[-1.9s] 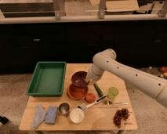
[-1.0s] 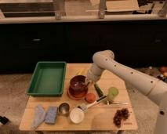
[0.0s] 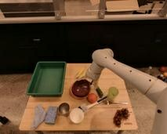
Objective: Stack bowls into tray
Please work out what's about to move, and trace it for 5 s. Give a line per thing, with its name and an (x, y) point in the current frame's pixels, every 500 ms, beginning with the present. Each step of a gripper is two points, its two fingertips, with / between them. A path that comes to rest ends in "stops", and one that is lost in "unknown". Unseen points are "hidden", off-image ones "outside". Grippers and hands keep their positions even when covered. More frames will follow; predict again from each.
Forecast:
dark purple bowl: (81, 88) (81, 88) (81, 88) (81, 88) (81, 88) (81, 88) (81, 88) (79, 87) (77, 85) (74, 83) (72, 81)
orange-brown bowl: (80, 90) (80, 90) (80, 90) (80, 90) (80, 90) (80, 90) (80, 90) (78, 89) (76, 87) (73, 85) (71, 83)
robot's right gripper: (95, 90)/(79, 82) (94, 89)/(78, 82) (95, 90)/(79, 83) (92, 91)/(78, 84) (92, 93)/(79, 85) (93, 95)/(80, 86) (90, 95)/(82, 89) (88, 92)/(87, 91) (88, 90)/(87, 89) (86, 87)/(85, 86) (84, 84)/(83, 84)

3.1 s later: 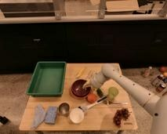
dark purple bowl: (81, 88) (79, 86) (76, 84) (74, 83) (71, 81) (69, 79) (66, 77) (64, 75) (62, 73) (59, 71) (57, 70)
orange-brown bowl: (80, 90) (78, 88) (75, 86) (73, 85) (70, 83) (68, 81) (66, 79) (63, 77) (61, 75) (58, 73) (56, 71)
robot's right gripper: (89, 94)/(83, 89) (88, 91)/(87, 91) (87, 89)/(86, 88) (86, 86)/(85, 86) (83, 84)/(82, 83) (80, 82)/(79, 81) (76, 80)/(75, 79) (74, 79)/(73, 78) (71, 77)/(70, 77) (67, 77)/(66, 76) (65, 76)/(64, 76)

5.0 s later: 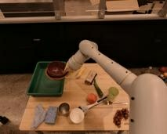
dark purple bowl: (57, 70) (55, 70) (54, 70) (53, 71) (52, 71) (51, 71) (49, 72) (48, 72) (47, 73) (46, 73) (44, 75)
orange-brown bowl: (56, 71) (55, 72) (54, 72) (52, 72) (51, 73) (50, 73) (49, 73) (48, 74) (47, 74) (46, 74) (43, 76)
robot's right gripper: (65, 76)/(64, 76) (63, 77)/(62, 76) (61, 77)/(60, 77) (59, 77)/(58, 77) (58, 77)/(57, 77) (57, 78)/(56, 77) (56, 78)/(55, 77) (57, 78)/(55, 77) (58, 78)/(55, 77) (55, 79)/(54, 78) (52, 81)/(52, 80)

